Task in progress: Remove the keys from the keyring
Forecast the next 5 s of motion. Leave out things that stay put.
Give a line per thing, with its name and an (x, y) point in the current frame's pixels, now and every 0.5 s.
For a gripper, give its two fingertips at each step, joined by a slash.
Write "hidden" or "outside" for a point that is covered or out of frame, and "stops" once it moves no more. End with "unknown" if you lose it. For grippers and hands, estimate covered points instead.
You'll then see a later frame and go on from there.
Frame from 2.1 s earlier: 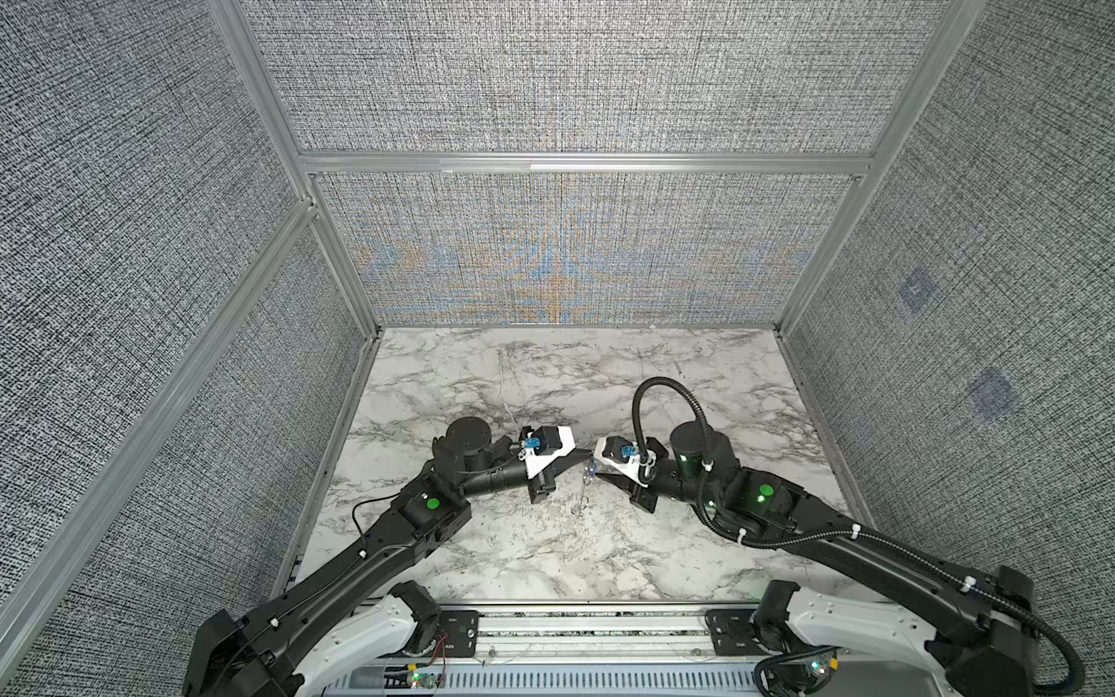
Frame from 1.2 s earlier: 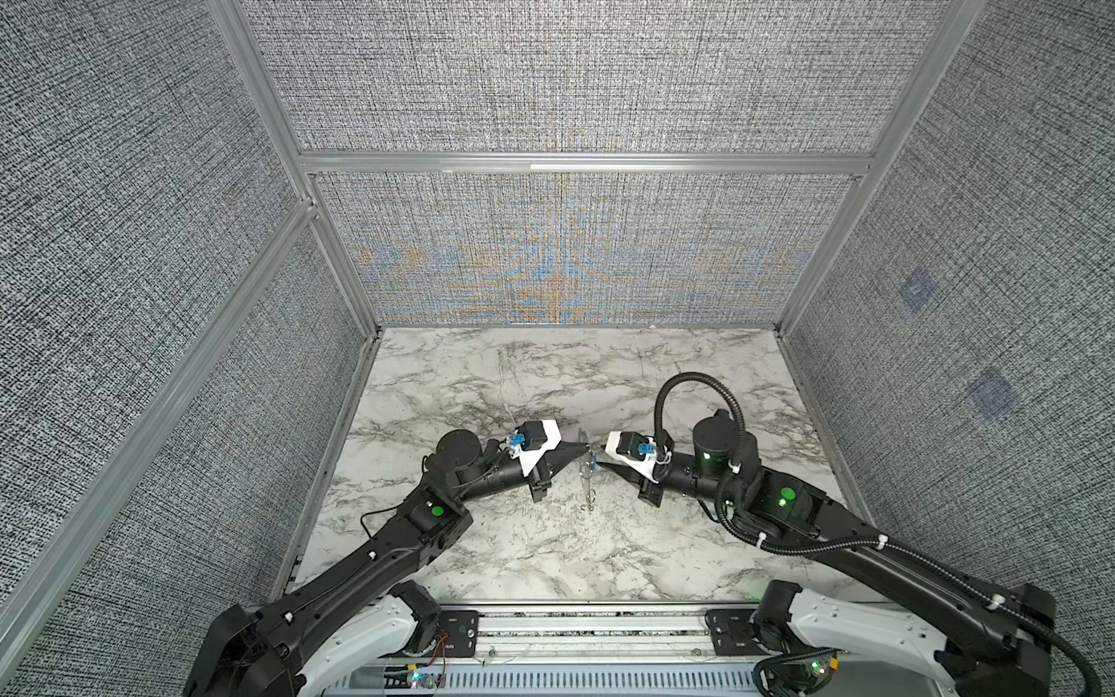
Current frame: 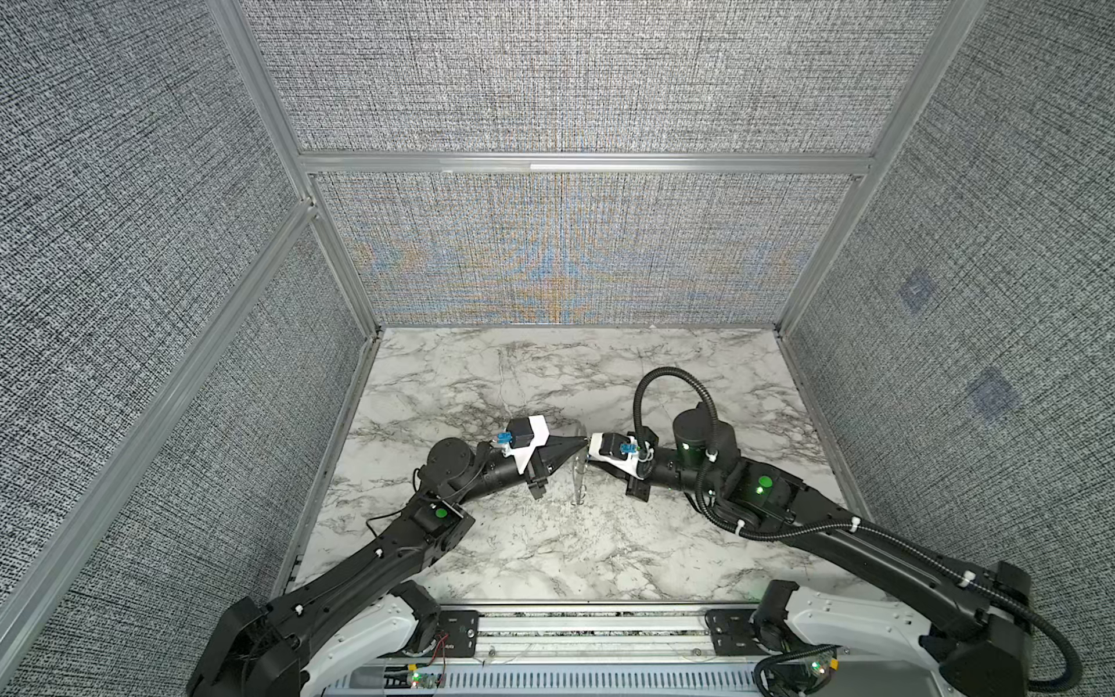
robot's left gripper: (586, 440)/(586, 440) (585, 439)/(585, 439) (585, 438)/(585, 438) (586, 441)/(586, 441) (580, 442)/(580, 442) (577, 444)/(577, 444) (578, 439)/(578, 439) (580, 440)/(580, 440) (574, 434)/(579, 444) (555, 419)/(565, 435) (551, 410)/(560, 425)
robot's right gripper: (586, 459)/(588, 449) (587, 452)/(591, 441) (590, 449)/(591, 448) (588, 457)/(588, 456) (590, 459)/(590, 458) (596, 455)/(596, 454) (602, 446)/(602, 445) (599, 440)/(599, 439) stops

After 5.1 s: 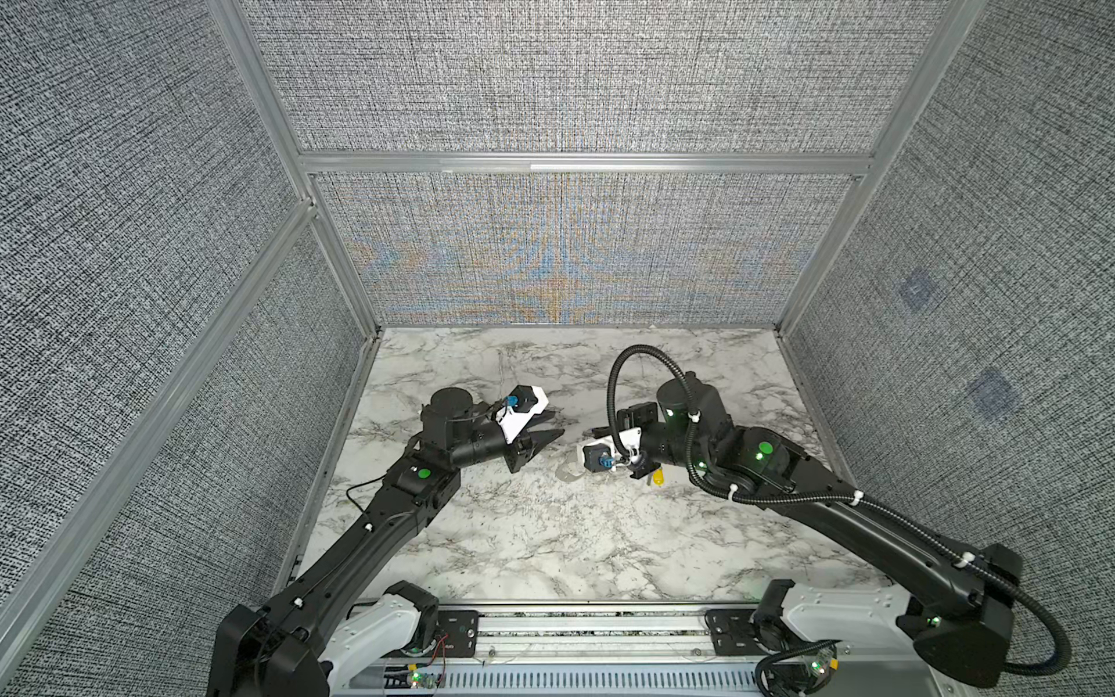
robot's left gripper: (554, 415)/(563, 430) (560, 425)/(567, 441) (560, 423)/(567, 439) (561, 429)/(566, 440) (562, 430)/(567, 442) (566, 438)/(566, 439) (568, 437)/(568, 438) (571, 437)/(571, 437) (577, 439)/(577, 439) stops
robot's right gripper: (595, 431)/(594, 430) (585, 419)/(585, 418) (578, 421)/(578, 420) (575, 423)/(575, 422) (572, 426)/(572, 425) (573, 424)/(573, 423) (580, 422)/(580, 421) stops

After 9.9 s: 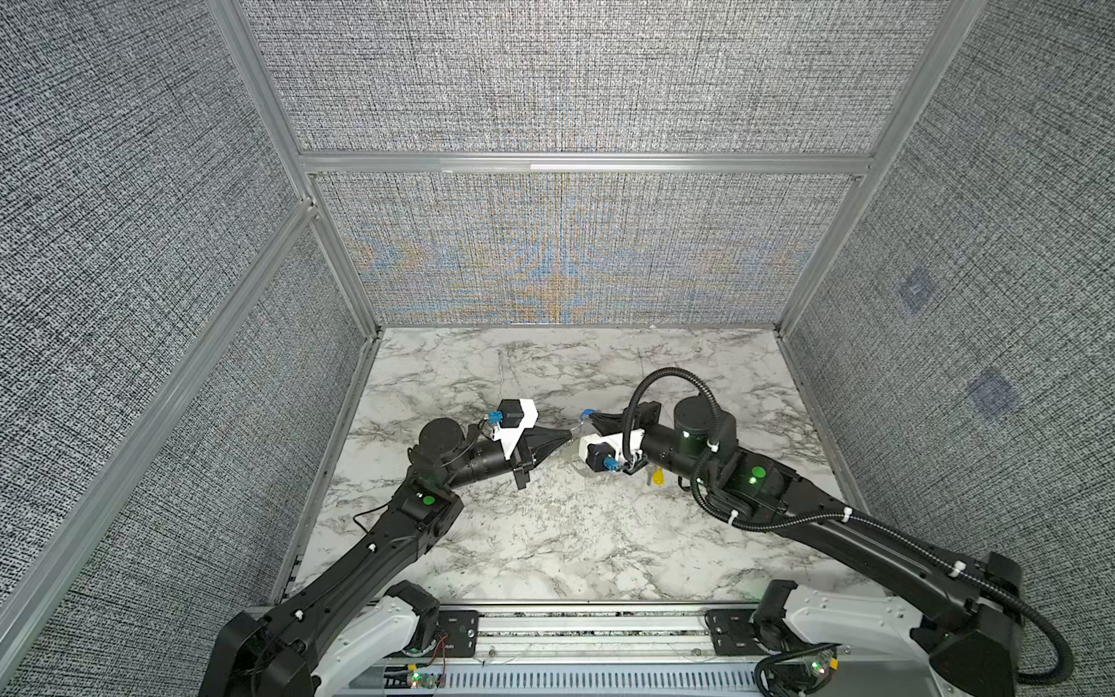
robot's left gripper: (570, 435)/(570, 435) (570, 432)/(570, 432) (569, 428)/(573, 438) (568, 417)/(573, 430) (559, 412)/(565, 427) (556, 403)/(561, 419) (565, 425)/(569, 441) (566, 429)/(570, 445) (569, 433)/(571, 445) stops

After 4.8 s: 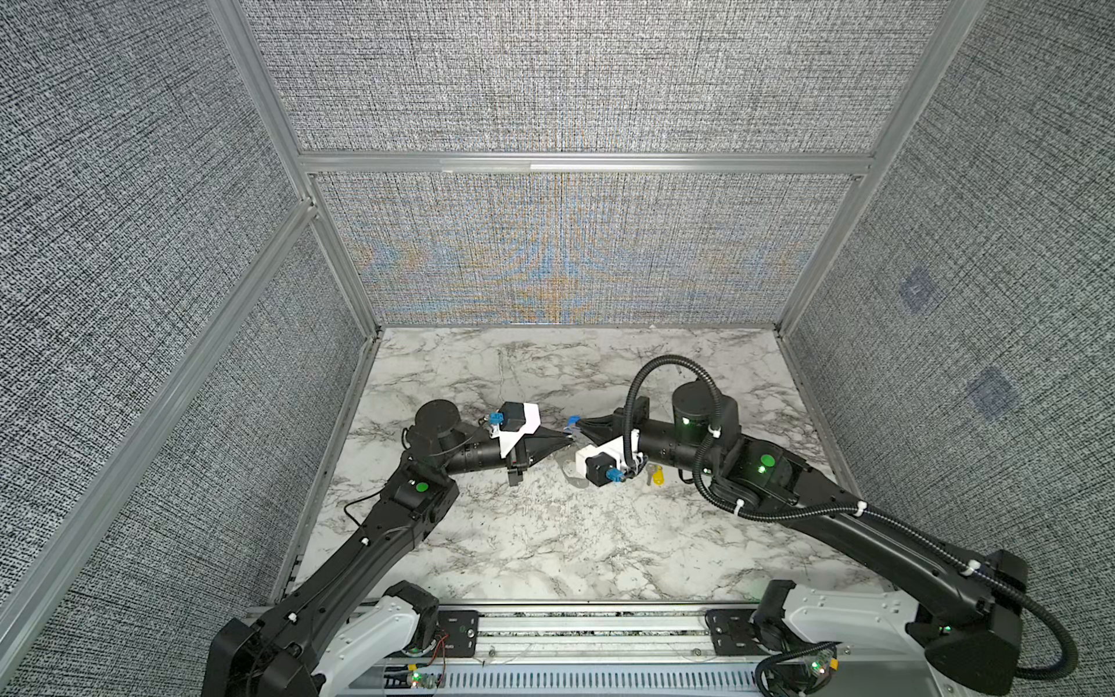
flat metal keyring holder: (575, 460) (577, 460) (578, 457) (576, 452) (571, 447) (564, 442) (545, 442) (535, 447) stops
blue-capped key: (573, 425) (573, 423) (578, 422) (586, 418) (596, 423) (610, 430) (630, 443) (628, 455) (624, 462) stops
robot's left gripper: (571, 437)/(571, 439) (571, 437)/(571, 438) (571, 435)/(571, 436) (572, 432)/(572, 432) (572, 430)/(572, 430) (562, 419)/(562, 419) (542, 426)/(542, 426) (547, 429)/(547, 429) (552, 434)/(552, 434) stops
robot's right gripper: (578, 423)/(578, 422) (578, 421)/(578, 420) (585, 418)/(586, 418) (592, 414)/(592, 414) (599, 415)/(600, 414) (618, 423)/(619, 422) (632, 438)/(633, 438) (630, 458)/(631, 458) (629, 461)/(631, 460) (623, 448)/(639, 441) (658, 435)/(681, 426)

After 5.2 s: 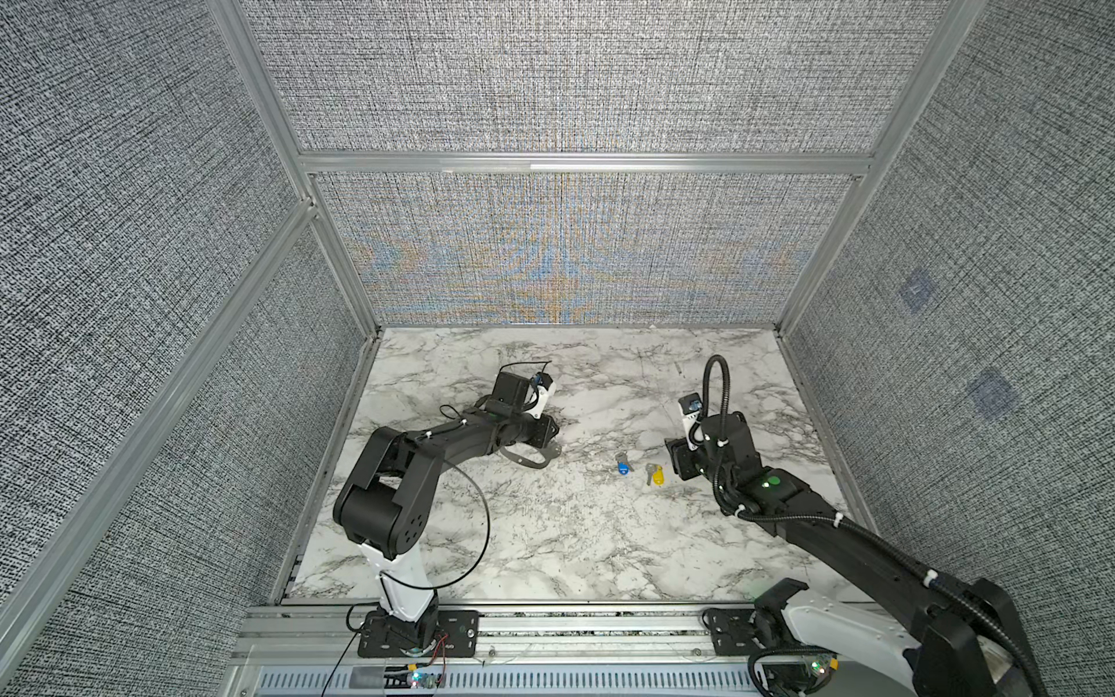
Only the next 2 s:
robot's left gripper: (550, 427)/(558, 430) (484, 404)/(502, 408) (408, 447)/(437, 443) (410, 419)/(446, 417) (408, 423)/(452, 422)
robot's right gripper: (667, 440)/(693, 431) (702, 434)/(750, 430) (723, 443)/(769, 448) (715, 416)/(758, 418) (716, 418)/(759, 421)

